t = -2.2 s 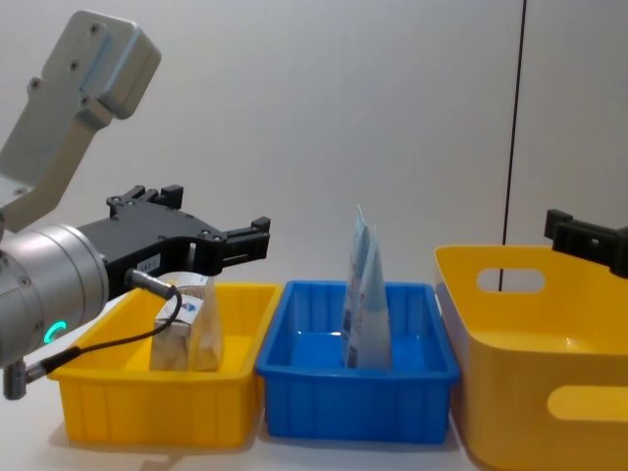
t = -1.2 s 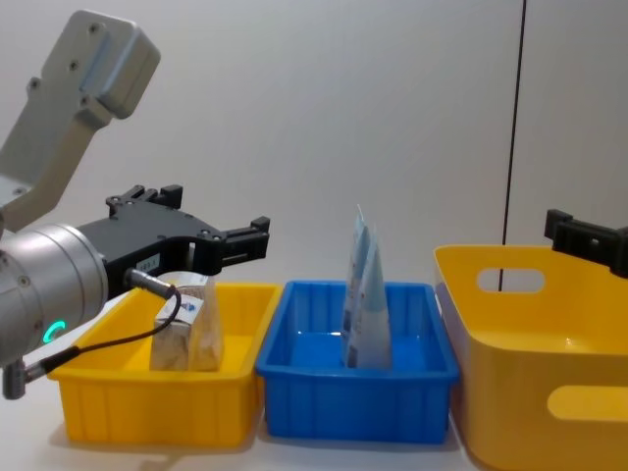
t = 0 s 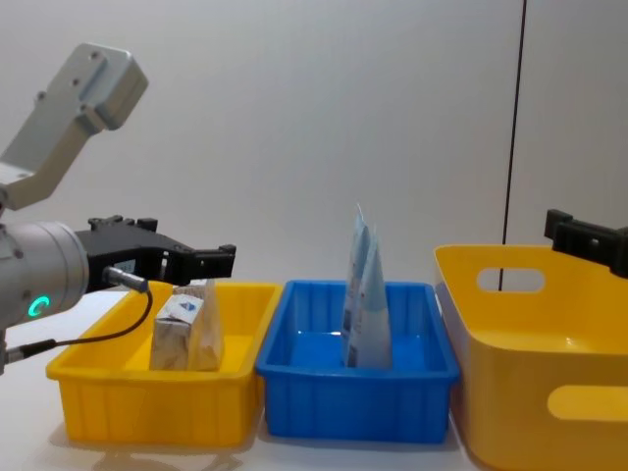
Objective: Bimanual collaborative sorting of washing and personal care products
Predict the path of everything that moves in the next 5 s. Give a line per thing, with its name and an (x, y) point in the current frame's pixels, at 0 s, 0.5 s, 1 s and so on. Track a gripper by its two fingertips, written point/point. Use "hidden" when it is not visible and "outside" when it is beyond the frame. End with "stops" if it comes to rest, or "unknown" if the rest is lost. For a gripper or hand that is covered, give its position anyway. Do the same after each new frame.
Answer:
white leaf-patterned tissue pack: (177, 340) (177, 340) (177, 340) (177, 340) (177, 340) (177, 340) (175, 340) (170, 335) (164, 316) (160, 269) (187, 220)
left gripper: (229, 257)/(148, 229) (225, 281)/(147, 252) (220, 308)/(141, 277) (216, 327)/(137, 294) (214, 336)/(137, 306) (213, 345)/(138, 316) (203, 343)/(148, 324) (191, 329)/(152, 316) (185, 300)/(147, 287) (180, 249)/(145, 233) (202, 197)/(168, 180)

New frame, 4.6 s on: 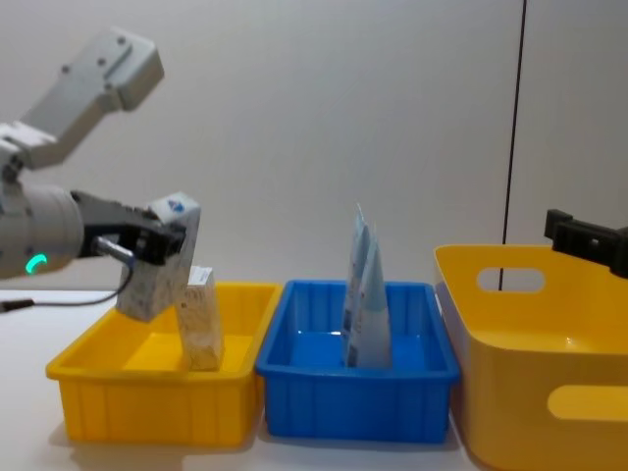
white leaf-patterned tissue pack: (159, 257) (195, 211) (230, 165) (281, 129) (351, 109) (444, 108) (434, 148) (397, 164) (368, 177) stops
left gripper: (179, 236)/(145, 221) (208, 187)/(174, 170) (237, 138)/(202, 119) (281, 98)/(244, 80) (341, 69)/(304, 58) (426, 62)/(390, 55) (417, 114)/(387, 103) (379, 131)/(353, 116) (348, 145)/(326, 126) stops
right gripper: (553, 224)/(626, 197) (553, 224)/(626, 197) (553, 224)/(626, 197) (553, 224)/(626, 197) (553, 224)/(626, 197) (553, 224)/(626, 197) (553, 224)/(626, 197) (553, 224)/(626, 197) (556, 221)/(626, 195) (567, 204)/(626, 185) (578, 188)/(626, 176)

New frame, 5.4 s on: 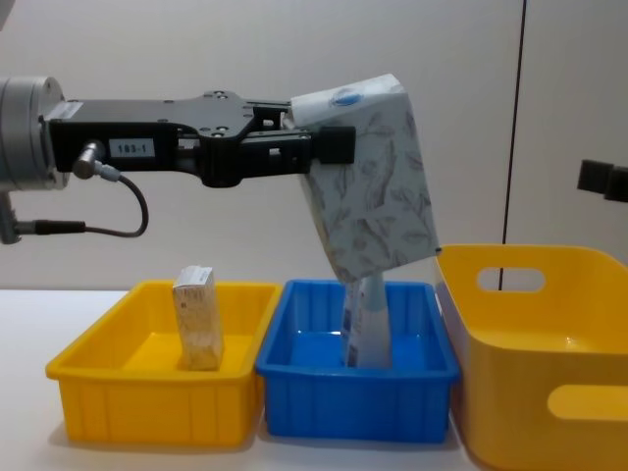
white leaf-patterned tissue pack: (365, 177) (365, 177) (365, 177) (365, 177) (365, 177) (365, 177) (365, 177) (365, 177) (363, 175) (359, 170) (396, 156)
right gripper: (587, 176)/(626, 168) (576, 182)/(606, 176) (557, 183)/(573, 176) (526, 186)/(530, 175) (484, 202)/(484, 183) (440, 221)/(439, 192) (407, 231)/(406, 196) (382, 234)/(385, 199) (366, 227)/(373, 198) (360, 219)/(367, 193) (395, 205)/(402, 181)

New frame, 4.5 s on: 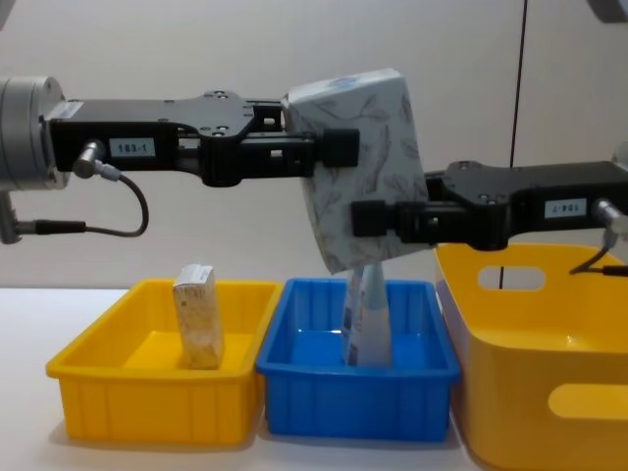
white leaf-patterned tissue pack: (359, 170) (396, 156) (432, 143) (485, 127) (548, 116) (587, 126) (610, 153) (623, 188) (626, 218) (626, 235) (626, 239)
right gripper: (360, 219)/(367, 193) (395, 205)/(402, 181) (430, 191)/(438, 169) (478, 173)/(487, 154) (536, 158)/(549, 144) (571, 165)/(590, 153) (597, 189)/(614, 178) (619, 223)/(624, 212) (626, 252)/(626, 241) (626, 268)/(626, 257) (626, 271)/(626, 260)

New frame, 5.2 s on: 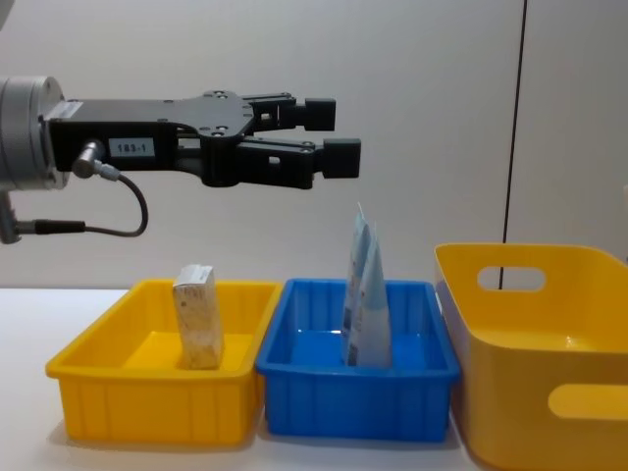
white leaf-patterned tissue pack: (626, 238) (626, 238) (626, 234) (626, 217) (626, 200) (613, 195) (564, 229) (553, 325) (550, 336) (554, 336) (558, 336)
right gripper: (626, 270)/(626, 259) (626, 268)/(626, 257) (626, 263)/(626, 252) (626, 244)/(626, 234) (624, 226)/(626, 216) (595, 223)/(620, 214) (549, 238)/(588, 229) (526, 250)/(586, 233) (522, 244)/(602, 220) (524, 220)/(603, 194) (527, 213)/(606, 187)

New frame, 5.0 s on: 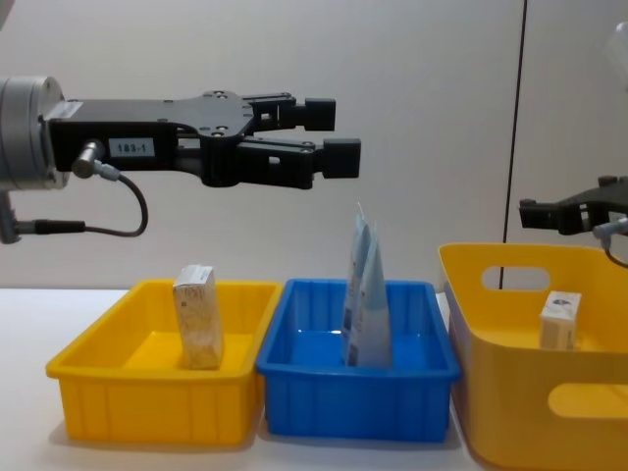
right gripper: (527, 213)/(606, 187) (546, 226)/(626, 204) (493, 238)/(575, 217) (415, 260)/(495, 238) (348, 277)/(429, 253) (332, 274)/(416, 250) (345, 273)/(428, 248) (354, 271)/(437, 246) (360, 270)/(441, 244) (361, 270)/(440, 244) (346, 275)/(425, 248)

